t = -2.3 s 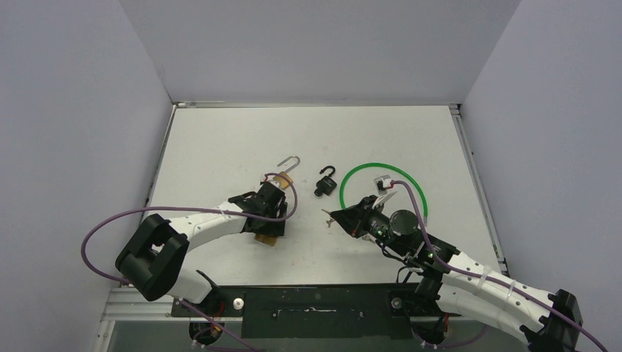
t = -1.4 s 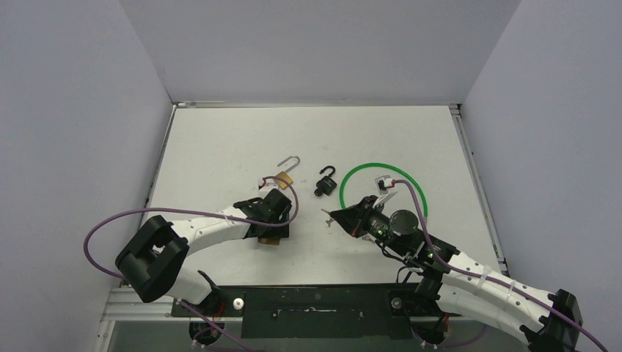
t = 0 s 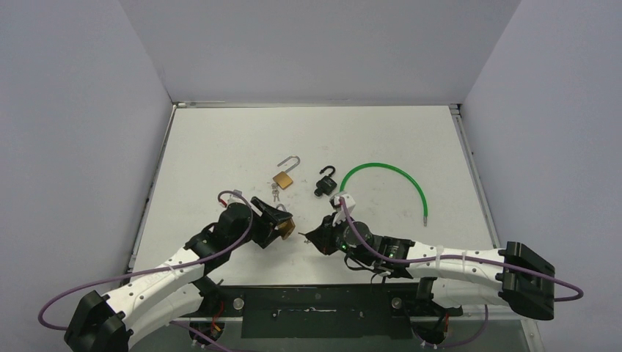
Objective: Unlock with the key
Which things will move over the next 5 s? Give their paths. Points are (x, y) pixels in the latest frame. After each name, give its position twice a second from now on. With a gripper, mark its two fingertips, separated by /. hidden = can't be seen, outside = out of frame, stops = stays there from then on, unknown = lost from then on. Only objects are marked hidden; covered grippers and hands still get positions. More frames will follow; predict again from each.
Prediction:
large brass padlock: (285, 223) (282, 225) (281, 225) (281, 224) (281, 224) (278, 222) stops
silver keys on a ring: (305, 238) (297, 237) (296, 237) (294, 235) (294, 234) hidden hidden hidden hidden (291, 229) hidden
robot's left gripper: (283, 229)/(291, 216) (282, 233)/(283, 218) (284, 230)/(283, 214) (284, 230)/(284, 215) (283, 229)/(282, 214) stops
robot's right gripper: (307, 235)/(307, 235) (297, 233)/(298, 233) (299, 237)/(299, 237) (295, 234)/(295, 234) (294, 232)/(294, 232) (294, 230)/(294, 230) (290, 226)/(290, 226) stops

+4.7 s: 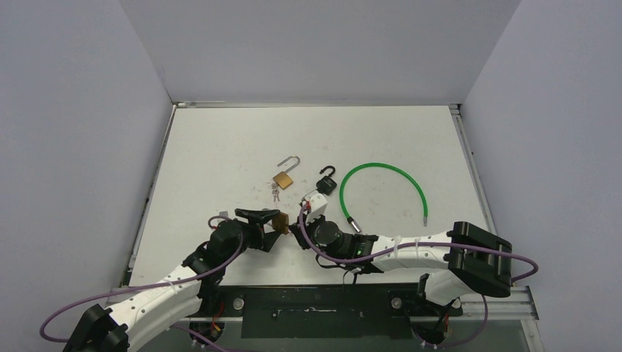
large brass padlock: (278, 222) (273, 217) (281, 211) (284, 207) (287, 203) (289, 199) (289, 194) (289, 188) (292, 191) (291, 187) (289, 179)
silver keys on a ring: (291, 229) hidden (293, 221) (295, 219) (297, 215) (299, 212) (300, 210) (301, 207) (303, 211) (301, 210) (302, 202)
robot's left gripper: (282, 228)/(280, 212) (279, 224)/(277, 209) (281, 221)/(279, 206) (287, 219)/(287, 214) (289, 220)/(289, 202) (293, 206)/(292, 198) (291, 199)/(291, 198) (290, 193)/(290, 192) (293, 196)/(293, 196) (292, 193)/(292, 193) (293, 186)/(292, 186)
robot's right gripper: (290, 227)/(290, 226) (285, 221)/(285, 220) (290, 217)/(290, 217) (299, 216)/(299, 216) (304, 217)/(305, 217) (301, 210)/(301, 211) (299, 207)/(300, 208) (307, 209)/(309, 209) (305, 207)/(305, 207) (302, 203)/(302, 203) (304, 192)/(304, 192)

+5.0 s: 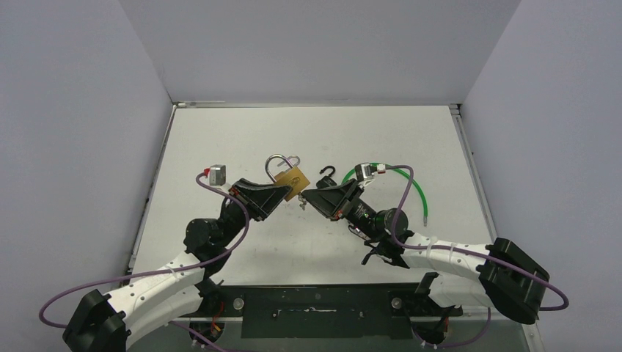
large brass padlock: (289, 179) (290, 185) (292, 192) (294, 198) (297, 204) (299, 209) hidden hidden hidden (267, 218) (266, 218)
silver keys on a ring: (302, 201) (305, 208) (309, 215) (305, 220) (299, 226) (291, 231) (261, 230) (252, 230) (255, 231) (261, 233) (261, 233)
robot's left gripper: (292, 186)/(292, 186) (293, 192)/(293, 194) (293, 198)/(293, 200) (306, 216)/(306, 218) (306, 222)/(306, 224) (294, 214)/(295, 216) (256, 208)/(259, 208) (252, 211)/(255, 211) (262, 216)/(275, 220) (271, 202)/(300, 207) (227, 182)/(257, 181)
robot's right gripper: (304, 192)/(304, 192) (305, 201)/(305, 201) (318, 194)/(317, 197) (316, 189)/(332, 176) (300, 194)/(318, 188) (309, 183)/(334, 182) (313, 188)/(337, 189) (322, 195)/(345, 198) (334, 196)/(356, 200) (348, 196)/(372, 201) (400, 175)/(430, 186)

